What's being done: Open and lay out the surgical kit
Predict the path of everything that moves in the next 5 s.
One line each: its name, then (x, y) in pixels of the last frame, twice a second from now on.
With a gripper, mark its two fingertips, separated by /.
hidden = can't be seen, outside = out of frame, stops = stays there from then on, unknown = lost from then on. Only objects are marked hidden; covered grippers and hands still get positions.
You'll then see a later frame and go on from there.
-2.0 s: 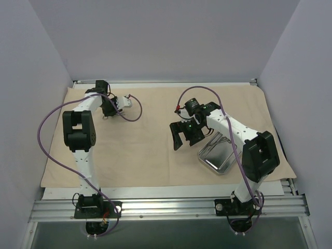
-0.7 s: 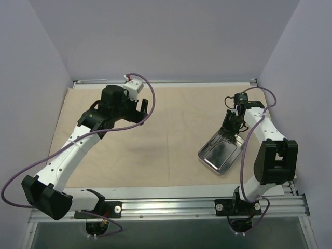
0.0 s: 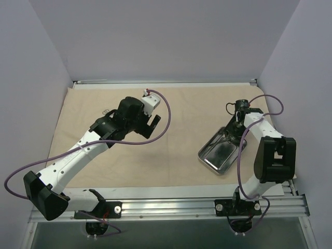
steel scissors: (219, 143) (219, 143) (221, 145) (225, 147) (224, 147) (223, 147) (223, 149) (223, 151) (222, 153) (219, 151) (214, 147)
robot's left gripper: (138, 116)/(153, 127) (136, 117)/(151, 128) (135, 118)/(150, 129) (134, 120)/(149, 132) (135, 120)/(149, 132) (133, 121)/(148, 132) (132, 125)/(147, 135) (144, 126)/(158, 134) (144, 127)/(158, 135) (143, 126)/(157, 134) (146, 128)/(160, 135)
robot's right gripper: (227, 136)/(234, 141) (226, 139)/(232, 143) (223, 138)/(229, 141) (228, 143)/(230, 143) (225, 140)/(230, 142) (222, 145)/(226, 147) (223, 148)/(225, 149) (219, 143)/(227, 146) (218, 154)/(225, 157) (219, 156)/(221, 157) (215, 148)/(217, 149)

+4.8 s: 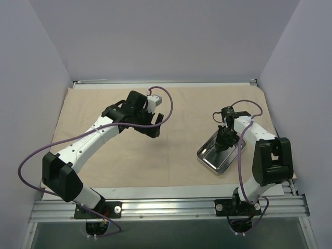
steel scissors: (216, 149) (211, 145) (210, 146) (209, 147) (208, 147) (211, 147) (207, 144) (185, 137) (174, 140) (170, 144) (169, 144)
robot's left gripper: (145, 127)/(159, 134) (152, 131)/(165, 138) (159, 133)/(170, 138) (159, 130)/(170, 135) (154, 129)/(165, 134) (154, 129)/(165, 134) (154, 129)/(166, 133) (161, 126)/(168, 130) (161, 130)/(163, 134) (162, 131)/(163, 134) (162, 134)/(162, 134)
robot's right gripper: (216, 150)/(218, 151) (212, 148)/(215, 149) (215, 147)/(216, 148) (210, 145)/(218, 148) (208, 146)/(212, 148) (208, 148)/(211, 148) (215, 140)/(217, 141) (182, 132)/(183, 132) (169, 141)/(169, 141) (165, 143)/(166, 143) (165, 144)/(166, 144)

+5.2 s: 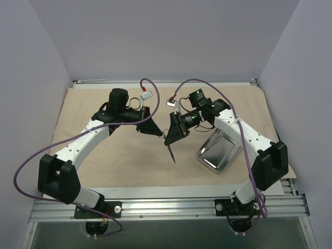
steel scissors: (169, 145) (163, 136) (142, 124) (124, 119) (114, 117) (112, 120) (112, 122) stops
robot's left gripper: (163, 134)/(163, 134) (160, 128)/(160, 128) (132, 119)/(132, 119) (111, 118)/(111, 118) (104, 118)/(104, 118) (103, 120)/(103, 120) (103, 123)/(103, 123) (103, 127)/(104, 126) (102, 127)/(104, 121) (97, 132)/(103, 120) (103, 108)/(119, 102)
robot's right gripper: (165, 143)/(166, 143) (171, 131)/(177, 131) (187, 110)/(197, 113) (184, 115)/(194, 117) (185, 112)/(195, 115) (185, 111)/(195, 114) (185, 111)/(195, 114) (185, 111)/(195, 113) (185, 110)/(195, 113) (185, 110)/(195, 112) (193, 119)/(202, 122)

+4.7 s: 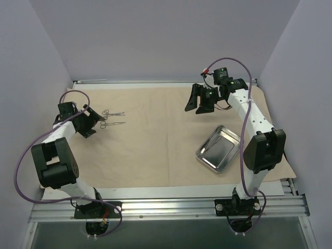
steel tweezers: (213, 144) (213, 144) (213, 144) (213, 144) (213, 144) (213, 144) (214, 145) (214, 143) (193, 122) (181, 116) (180, 116)
robot's left gripper: (96, 130)/(105, 119) (107, 107)/(124, 105) (125, 120)/(137, 120) (128, 118)/(140, 119) (128, 118)/(140, 119) (128, 119)/(140, 119) (128, 119)/(140, 120) (134, 119)/(147, 120) (166, 114)/(174, 114) (169, 112)/(179, 112) (171, 113)/(180, 113)
robot's right gripper: (186, 110)/(196, 112) (204, 131)/(209, 132) (212, 143)/(217, 145) (217, 141)/(223, 144) (217, 138)/(223, 141) (216, 135)/(222, 139) (215, 136)/(220, 139) (218, 140)/(220, 141) (195, 114)/(197, 115) (184, 105)/(185, 106) (179, 106)/(181, 107)

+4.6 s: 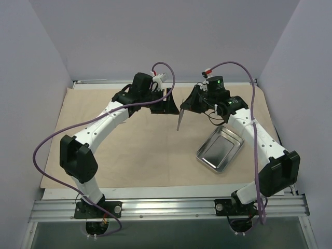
steel tweezers: (180, 115) (180, 116) (180, 116) (179, 117) (178, 117) (176, 118) (150, 125) (121, 129) (114, 132) stops
robot's left gripper: (169, 112)/(179, 112) (171, 113)/(180, 113) (170, 111)/(180, 112) (171, 110)/(181, 110) (177, 113)/(183, 114) (181, 114)/(181, 114) (154, 125)/(154, 125) (122, 129)/(122, 129) (117, 134)/(117, 134) (116, 133)/(116, 133) (115, 131)/(115, 131)
robot's right gripper: (181, 106)/(183, 107) (179, 106)/(181, 107) (179, 107)/(181, 108) (179, 108)/(181, 109) (178, 108)/(180, 109) (178, 108)/(180, 109) (189, 104)/(204, 108) (194, 116)/(209, 119) (196, 123)/(211, 126) stops

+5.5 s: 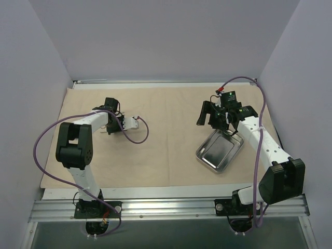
robot's left gripper: (116, 132)/(116, 132) (115, 129)/(116, 132) (115, 128)/(116, 133) (107, 115)/(113, 129) (85, 97)/(105, 96) (126, 108)/(142, 111) (131, 110)/(147, 114) (131, 111)/(148, 115) (133, 113)/(149, 116) stops
robot's right gripper: (198, 123)/(213, 127) (198, 124)/(213, 127) (197, 124)/(213, 128) (197, 124)/(213, 128) (205, 126)/(218, 129) (211, 145)/(216, 147) (206, 143)/(212, 146) (209, 139)/(214, 141) (215, 139)/(219, 141) (210, 139)/(216, 141) (211, 137)/(215, 139)

